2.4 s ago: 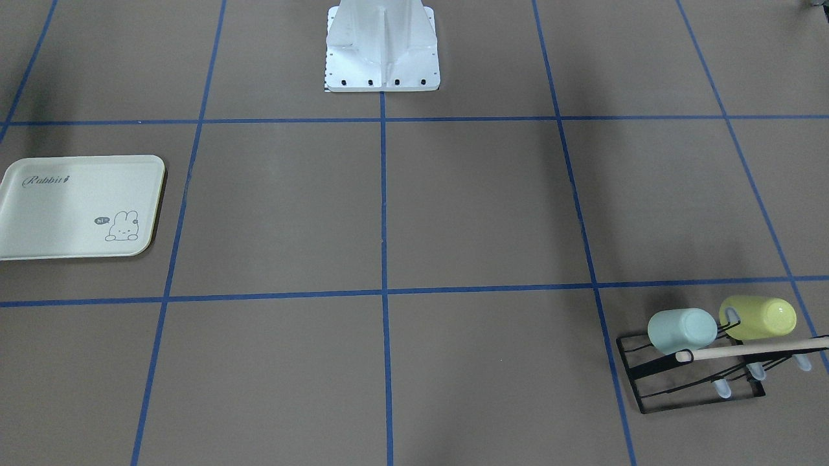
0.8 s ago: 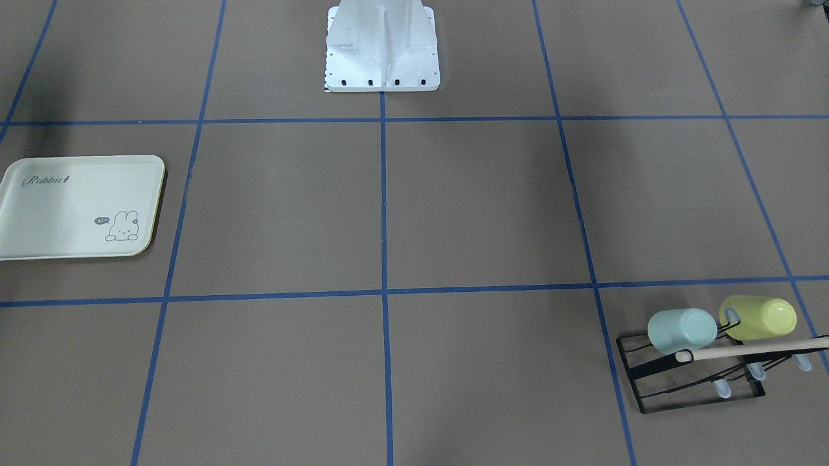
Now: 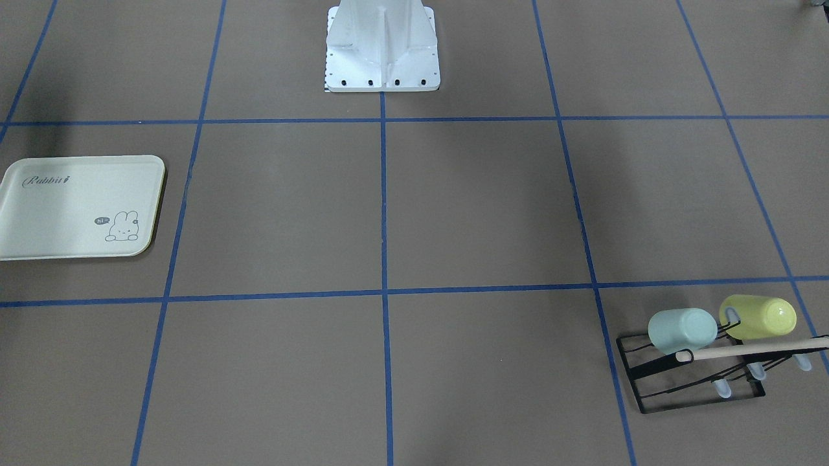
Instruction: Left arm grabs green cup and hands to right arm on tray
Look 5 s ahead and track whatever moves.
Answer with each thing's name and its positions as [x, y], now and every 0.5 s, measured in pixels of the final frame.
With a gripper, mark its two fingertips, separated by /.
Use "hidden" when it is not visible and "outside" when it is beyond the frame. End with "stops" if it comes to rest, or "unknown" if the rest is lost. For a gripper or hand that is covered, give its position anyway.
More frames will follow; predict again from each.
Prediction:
pale green cup: [681, 330] [681, 330] [681, 330] [681, 330] [681, 330] [681, 330] [681, 330] [681, 331] [680, 331] [694, 329] [705, 321]
robot's left gripper: outside [825, 296]/[759, 271] [749, 317]/[687, 298] [722, 318]/[664, 300] [719, 327]/[661, 311] [720, 337]/[662, 321] [718, 337]/[664, 323] [719, 337]/[665, 322] [711, 335]/[669, 324] [716, 336]/[675, 325] [745, 324]/[701, 312]

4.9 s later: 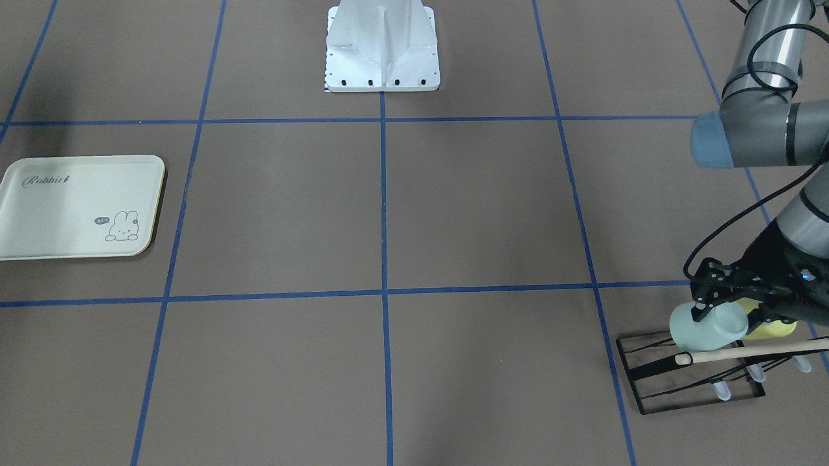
pale green cup: [709, 326] [688, 295] [667, 264] [629, 234] [548, 205] [482, 153] [425, 85] [380, 30] [378, 21] [375, 12] [373, 4]
robot's left gripper: [740, 330]/[696, 318] [756, 277]/[711, 264] [731, 250]/[689, 240] [665, 233]/[630, 221] [573, 206]/[541, 192] [509, 167]/[478, 147] [432, 104]/[406, 72] [406, 45]/outside [397, 27]/outside [394, 28]/outside [401, 16]/outside
robot's right gripper: outside outside outside outside [23, 147]/outside [125, 135]/[82, 170] [197, 96]/[170, 147] [237, 31]/[226, 95] outside/[275, 37] outside outside

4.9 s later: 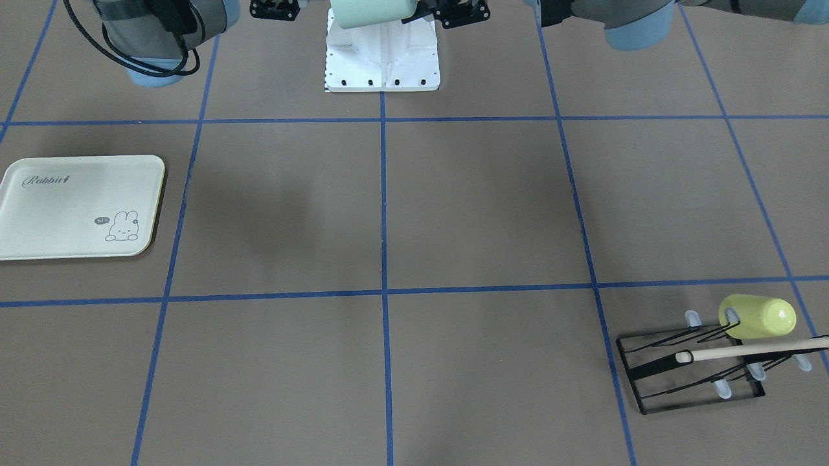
robot's left gripper: [398, 19]/outside [408, 4]/outside [403, 2]/outside [402, 10]/outside [401, 13]/outside [401, 14]/outside [400, 16]/outside [398, 26]/outside stops

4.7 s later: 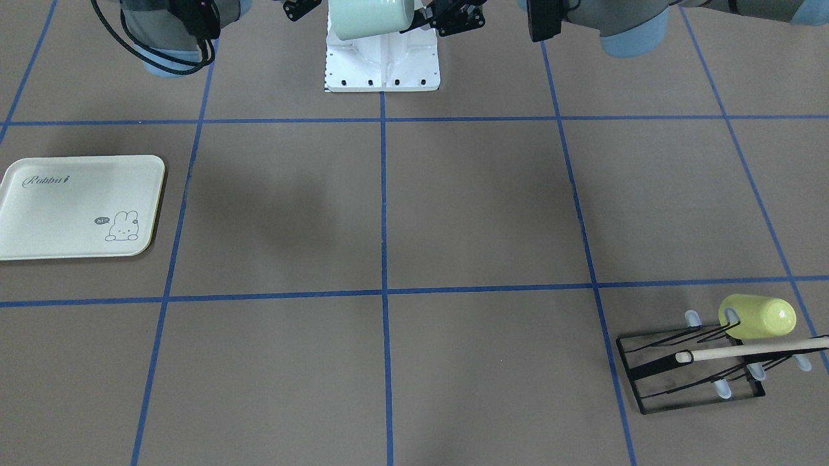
pale green cup: [372, 12] [364, 23] [356, 35] [282, 93] [205, 152] [129, 212] [96, 203] [67, 186] [61, 178] [74, 176] [80, 180]
robot's left gripper: [396, 28]/outside [409, 40]/outside [420, 66]/[391, 8] [426, 73]/[397, 16] [438, 99]/[407, 52] [463, 143]/[421, 113] [511, 170]/[462, 151] [610, 187]/[557, 172] [798, 192]/[737, 176] outside outside
robot's right gripper: outside outside [347, 3]/[347, 6] [326, 102]/[325, 104] [248, 194]/[247, 194] [153, 209]/[151, 209] [92, 190]/[89, 190] [79, 174]/[76, 174] [87, 168]/[85, 168] [98, 169]/[96, 169] [106, 180]/[103, 180]

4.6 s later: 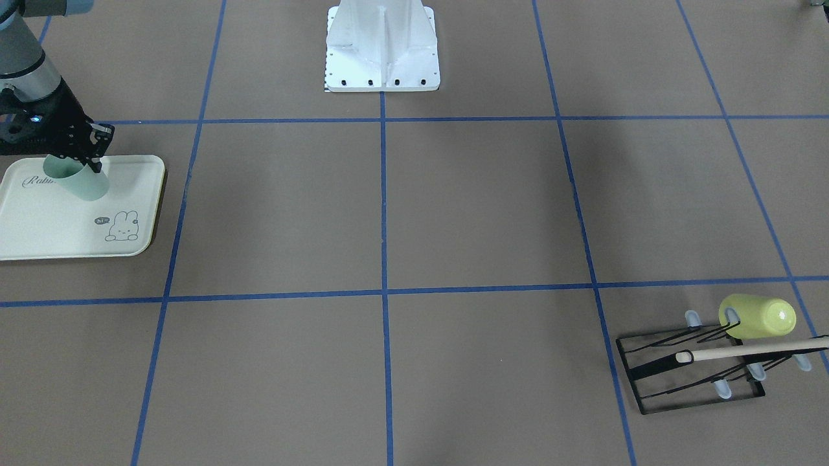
pale green cup: [76, 176] [81, 181] [86, 187] stops
robot's right gripper: [98, 170]/[96, 170] [109, 183]/[104, 183] [136, 181]/[86, 185] [97, 179]/[39, 185] outside outside outside outside outside stops

